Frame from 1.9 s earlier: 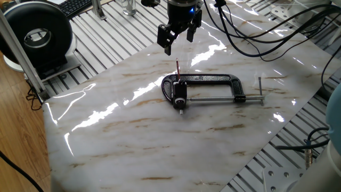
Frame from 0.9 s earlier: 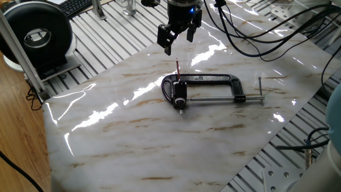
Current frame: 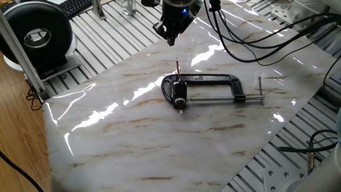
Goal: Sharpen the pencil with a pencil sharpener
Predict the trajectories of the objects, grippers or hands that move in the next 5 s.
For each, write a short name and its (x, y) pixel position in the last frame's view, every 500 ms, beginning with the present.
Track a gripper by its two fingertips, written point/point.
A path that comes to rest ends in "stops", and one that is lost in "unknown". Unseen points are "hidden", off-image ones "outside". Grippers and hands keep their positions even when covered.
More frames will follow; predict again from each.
gripper: (169, 44)/(169, 44) (169, 45)/(169, 45) (172, 47)/(172, 47) (173, 48)/(174, 48) (173, 48)/(173, 48) (172, 49)/(173, 49) (172, 49)/(172, 49) (169, 50)/(169, 49) (168, 50)/(168, 50) (165, 52)/(165, 52) (161, 56)/(162, 56)

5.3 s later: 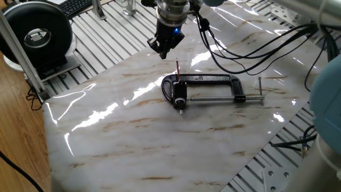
gripper: (161, 57)/(161, 57) (165, 61)/(165, 61) (167, 68)/(167, 68) (170, 75)/(170, 75) (172, 83)/(172, 83) (176, 87)/(177, 87) (178, 98)/(181, 97) (181, 111)/(190, 107) (184, 114)/(190, 111) (185, 110)/(191, 108) (185, 107)/(190, 105)

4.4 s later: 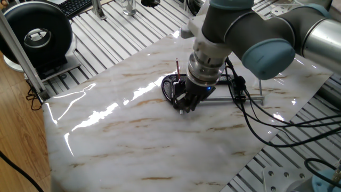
gripper: (185, 111)/(191, 109) (185, 107)/(190, 105) (185, 103)/(191, 102) (181, 104)/(190, 103) (175, 106)/(183, 105) (175, 106)/(179, 106) (176, 104)/(180, 104) (180, 105)/(182, 105) (182, 107)/(184, 107) (181, 110)/(187, 109) (179, 111)/(189, 110)

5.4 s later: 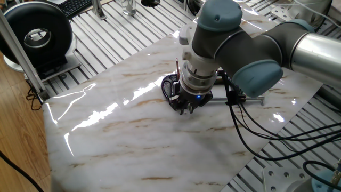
gripper: (180, 112)/(190, 110) (180, 113)/(190, 111) (181, 112)/(191, 110) (184, 112)/(194, 110) (185, 110)/(196, 110) (186, 111)/(197, 110) (186, 114)/(197, 114) stops

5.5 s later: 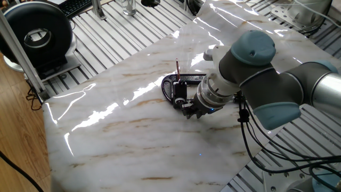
gripper: (187, 116)/(197, 115) (188, 116)/(198, 115) (185, 117)/(195, 116) (181, 115)/(192, 115) (179, 114)/(190, 113) (179, 114)/(189, 113) (180, 115)/(188, 114) (181, 114)/(189, 114) (186, 115)/(188, 115) (188, 117)/(189, 117) (189, 119)/(189, 119)

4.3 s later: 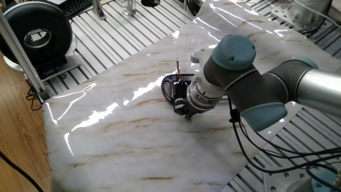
gripper: (188, 115)/(188, 115) (188, 118)/(189, 118) (190, 119)/(191, 119) (191, 120)/(192, 120) (192, 117)/(192, 117) (192, 115)/(192, 115) (191, 113)/(191, 113) (188, 112)/(188, 112) (185, 110)/(185, 110) (179, 108)/(180, 108) (172, 107)/(173, 107)

